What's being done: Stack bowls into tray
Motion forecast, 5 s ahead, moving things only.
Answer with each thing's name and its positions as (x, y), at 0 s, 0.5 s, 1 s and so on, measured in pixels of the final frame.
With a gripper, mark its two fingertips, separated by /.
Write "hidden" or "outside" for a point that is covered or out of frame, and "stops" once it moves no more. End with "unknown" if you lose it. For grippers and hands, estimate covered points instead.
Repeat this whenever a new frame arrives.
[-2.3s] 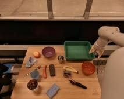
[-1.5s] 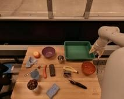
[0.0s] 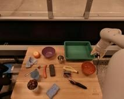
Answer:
red bowl: (88, 68) (88, 68) (88, 68) (88, 68) (88, 68) (88, 68) (88, 68) (87, 65) (84, 59) (78, 53) (70, 50)
robot's right gripper: (92, 54)/(102, 58) (93, 57)/(104, 61) (93, 61)/(104, 66) (91, 66)/(101, 71) (90, 69)/(100, 74) (93, 71)/(99, 74) (95, 71)/(96, 72) (96, 68)/(96, 68) (94, 61)/(95, 62) (86, 55)/(87, 55) (76, 50)/(77, 50)

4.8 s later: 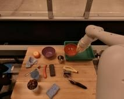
red bowl: (71, 50) (70, 49) (68, 49) (61, 48) (54, 49) (49, 49) (46, 48) (47, 49) (49, 51) stops
robot's right gripper: (79, 51)/(80, 52) (76, 50)/(77, 50) (76, 50)/(76, 50) (68, 49)/(68, 49) (62, 49)/(63, 49) (56, 49)/(57, 49) (51, 48)/(56, 49) (50, 46)/(58, 48) (50, 47)/(58, 49) (52, 47)/(61, 49) (52, 47)/(61, 49)

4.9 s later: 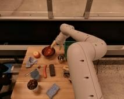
red bowl: (49, 51) (49, 51) (49, 51) (49, 51) (49, 51) (47, 53) (46, 52) (50, 49) (55, 44) (59, 40) (64, 42)
purple bowl: (49, 52) (49, 52) (49, 52) (49, 52) (49, 52) (47, 53) (46, 53) (49, 49) (54, 45) (59, 41) (64, 42)
robot's right gripper: (53, 47)/(61, 49) (51, 47)/(60, 49) (50, 48)/(59, 50) (50, 51)/(59, 53) (49, 52)/(58, 54) (52, 53)/(55, 54) (53, 53)/(54, 54) (54, 52)/(55, 52) (57, 46)/(58, 46) (66, 41)/(67, 42) (75, 43)/(76, 43)

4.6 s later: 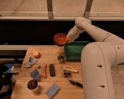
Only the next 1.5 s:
red bowl: (60, 39) (65, 42) (70, 45) (73, 47)
purple bowl: (60, 40) (64, 43) (69, 46) (73, 48)
robot's right gripper: (68, 41)/(69, 42) (77, 44)/(77, 44) (80, 48)/(82, 50) (75, 48)/(83, 54)

